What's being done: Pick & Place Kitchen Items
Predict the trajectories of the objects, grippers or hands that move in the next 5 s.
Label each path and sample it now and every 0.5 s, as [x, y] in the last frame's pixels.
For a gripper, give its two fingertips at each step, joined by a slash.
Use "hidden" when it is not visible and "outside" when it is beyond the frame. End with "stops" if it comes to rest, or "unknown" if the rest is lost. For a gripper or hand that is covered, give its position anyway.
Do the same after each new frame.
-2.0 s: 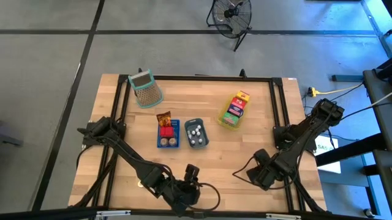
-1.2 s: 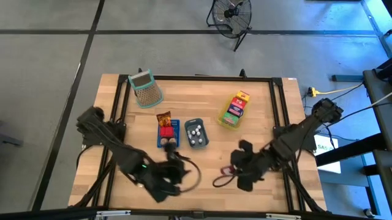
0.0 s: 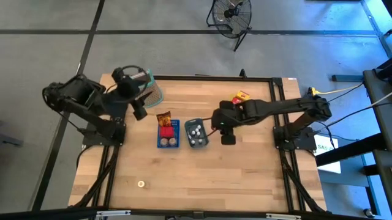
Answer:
red bottle with white cap: [215, 126] [206, 119] [200, 121] [198, 123] hidden hidden hidden hidden hidden hidden hidden
robot's left gripper: [147, 82]/[153, 92] [149, 72]/[154, 81] [156, 75]/[160, 84] [164, 79]/[168, 88] [165, 79]/[168, 88] [165, 79]/[168, 88] [164, 80]/[168, 89] [164, 80]/[168, 89] [165, 82]/[168, 91] [166, 85]/[169, 95] [166, 86]/[168, 95]
robot's right gripper: [219, 129]/[219, 123] [209, 117]/[209, 111] [202, 125]/[201, 119] [201, 124]/[200, 118] [196, 125]/[195, 119] [196, 124]/[195, 119] [198, 126]/[196, 120] stops

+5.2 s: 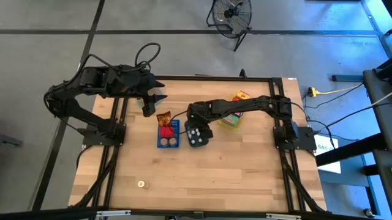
robot's left gripper: [165, 86]/[167, 96] [165, 86]/[167, 96] [163, 95]/[165, 104] [153, 122]/[155, 132] [150, 159]/[150, 170] [141, 185]/[139, 196] [144, 189]/[143, 200] [144, 191]/[142, 202] [141, 190]/[140, 207] [138, 190]/[140, 206] [138, 189]/[142, 203]
robot's right gripper: [199, 128]/[197, 120] [198, 124]/[197, 115] [207, 127]/[205, 117] [217, 138]/[216, 128] [223, 161]/[225, 150] [207, 206]/[209, 194] outside/[201, 209] outside/[195, 214] stops

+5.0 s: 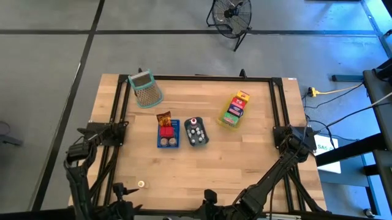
small bottle with cream cap: [143, 185] [143, 185] [143, 185] [143, 185] [143, 185] [143, 185] [143, 185] [143, 184] [143, 183] [147, 182] [155, 177]
robot's left gripper: [138, 189]/[142, 203] [139, 187]/[141, 201] [139, 185]/[139, 199] [133, 174]/[134, 187] [136, 176]/[136, 189] [139, 179]/[139, 192] [142, 179]/[142, 191] [142, 178]/[142, 191] [144, 179]/[144, 187] [144, 181]/[144, 186] [159, 175]/[159, 181]

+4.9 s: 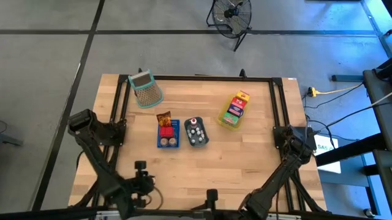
small bottle with cream cap: [151, 182] [174, 161] hidden hidden hidden hidden hidden hidden hidden hidden hidden
robot's left gripper: [154, 177]/[154, 183] [178, 163]/[179, 169] [192, 134]/[192, 140] [200, 123]/[200, 128] [201, 126]/[202, 131] [199, 130]/[199, 135] stops
robot's right gripper: outside/[191, 209] [211, 205]/[217, 197] [231, 176]/[237, 165] [243, 152]/[249, 140] [253, 134]/[259, 122] [252, 135]/[258, 123] stops

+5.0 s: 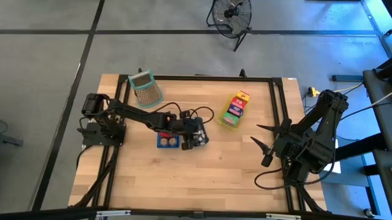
robot's left gripper: [197, 130]/[197, 134] [196, 128]/[197, 135] [196, 128]/[197, 136] [196, 124]/[198, 134] [195, 117]/[197, 127] [179, 107]/[181, 115] [160, 109]/[161, 111] [151, 113]/[151, 113] [157, 126]/[157, 126] stops
robot's right gripper: [251, 137]/[257, 125] [251, 137]/[257, 125] [251, 137]/[257, 125] [251, 137]/[257, 125] [251, 137]/[257, 126] [246, 138]/[252, 127] [241, 128]/[246, 120] [266, 100]/[266, 100] [261, 113]/[262, 113] [250, 133]/[250, 133] [245, 140]/[245, 140]

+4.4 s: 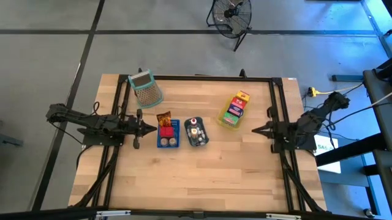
robot's right gripper: [252, 131]/[252, 131] [246, 141]/[246, 141] [244, 142]/[244, 142] [243, 143]/[243, 143] [243, 142]/[243, 142] [243, 142]/[243, 142] [243, 141]/[243, 141] [246, 139]/[246, 139] stops

